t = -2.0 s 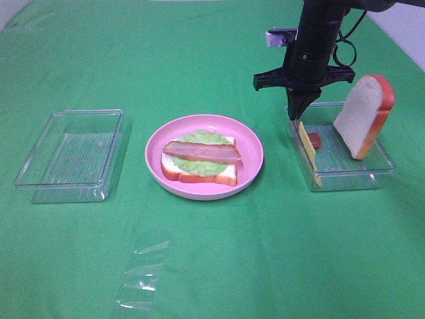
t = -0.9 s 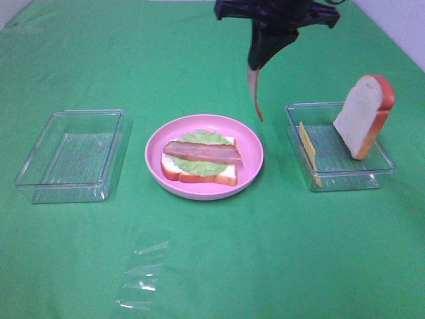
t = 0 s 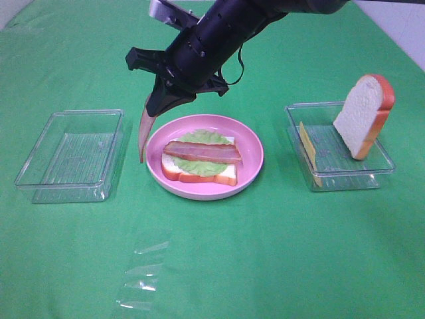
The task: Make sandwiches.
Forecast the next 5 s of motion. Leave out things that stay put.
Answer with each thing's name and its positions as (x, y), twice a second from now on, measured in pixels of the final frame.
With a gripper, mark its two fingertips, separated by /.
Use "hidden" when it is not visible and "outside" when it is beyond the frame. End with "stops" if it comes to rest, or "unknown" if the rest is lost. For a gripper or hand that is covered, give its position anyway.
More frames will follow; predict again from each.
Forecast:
bacon strip: (145, 128) (174, 140) (187, 140) (187, 152) stops
black robot gripper: (149, 116)/(153, 117) (193, 128)/(196, 128) (209, 128)/(212, 128) (205, 130)/(226, 125) (199, 122)/(252, 112) (218, 99)/(278, 89) (273, 113)/(334, 108) (277, 143)/(333, 138) (285, 154)/(326, 150) (290, 154)/(328, 148) (299, 152)/(319, 149)

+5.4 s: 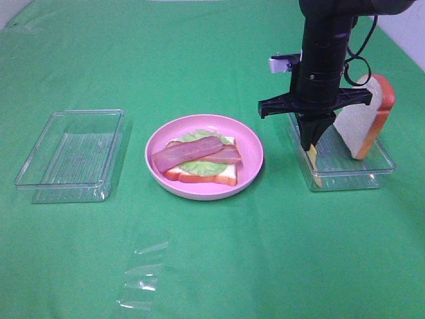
yellow cheese slice: (311, 153) (311, 152) (310, 136) (284, 87) (203, 89) (178, 117) (185, 136) (191, 145) (197, 152) stops
black robot gripper: (306, 151)/(312, 149) (308, 149)/(313, 147) (311, 134)/(317, 132) (286, 84)/(292, 83) (205, 84)/(209, 86) (180, 110)/(184, 113) (193, 132)/(198, 134) (204, 144)/(208, 146) (204, 140)/(227, 148) (232, 100)/(287, 103) (301, 39)/(366, 36)

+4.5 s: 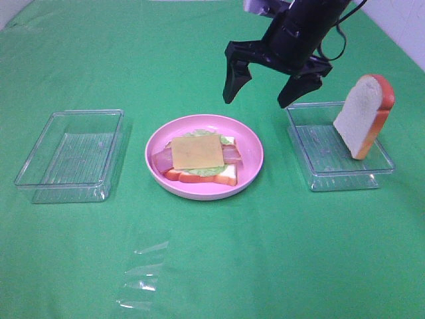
white bread slice: (365, 116) (365, 116) (365, 116) (365, 116) (365, 116) (365, 117) (366, 111) (369, 102) (327, 85) (264, 63) (207, 114)
black robot gripper: (227, 104)/(282, 108) (297, 43)/(361, 40) (357, 57)/(420, 62) (344, 90)/(402, 94) (351, 107)/(389, 104) (358, 108)/(380, 104) (362, 101)/(382, 97) (365, 92)/(386, 88) (327, 73)/(347, 76) (268, 49)/(286, 63) (210, 100)/(227, 115)

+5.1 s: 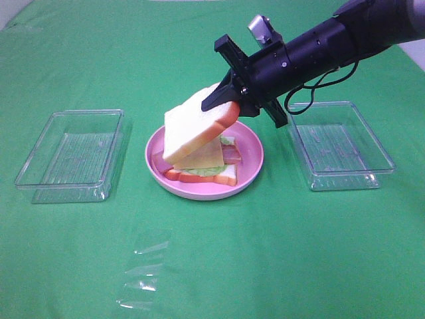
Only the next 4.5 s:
white bread slice: (199, 124) (198, 131) (200, 135) (207, 143) (210, 147) stops
black robot gripper: (202, 110)/(219, 124) (201, 117)/(217, 131) (202, 122)/(221, 136) (214, 122)/(255, 141) (266, 116)/(316, 125) (333, 119)/(390, 124) (395, 157)/(424, 160) outside outside outside

